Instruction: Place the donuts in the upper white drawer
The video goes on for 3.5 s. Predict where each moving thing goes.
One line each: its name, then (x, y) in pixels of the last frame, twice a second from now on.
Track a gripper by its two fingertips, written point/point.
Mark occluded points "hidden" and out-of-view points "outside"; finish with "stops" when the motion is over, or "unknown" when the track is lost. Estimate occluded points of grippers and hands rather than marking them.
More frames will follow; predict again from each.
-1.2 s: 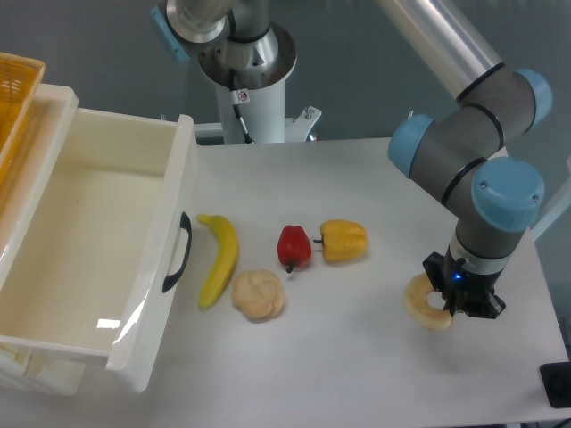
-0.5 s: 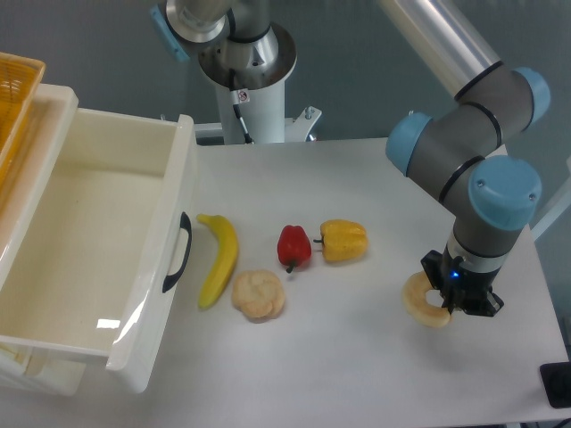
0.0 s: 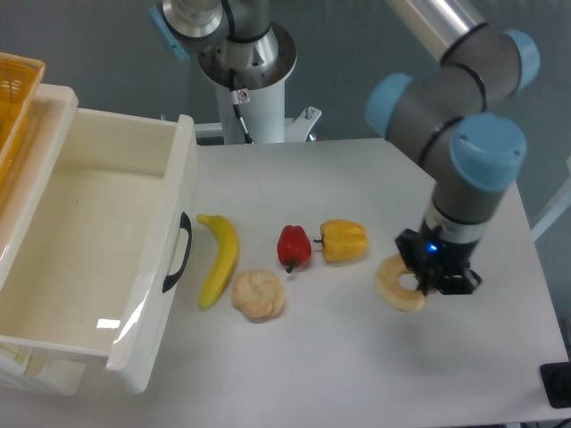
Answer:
ring donut: (401, 284) (317, 259) (210, 237) (122, 225) (71, 242) (73, 236) (89, 222) (89, 222)
gripper: (429, 288)/(429, 288) (347, 261)/(347, 261) (248, 242)/(248, 242) (141, 229)/(138, 228) (145, 240)/(91, 204) (134, 238)/(82, 201) (192, 257)/(139, 222) (319, 272)/(265, 245)

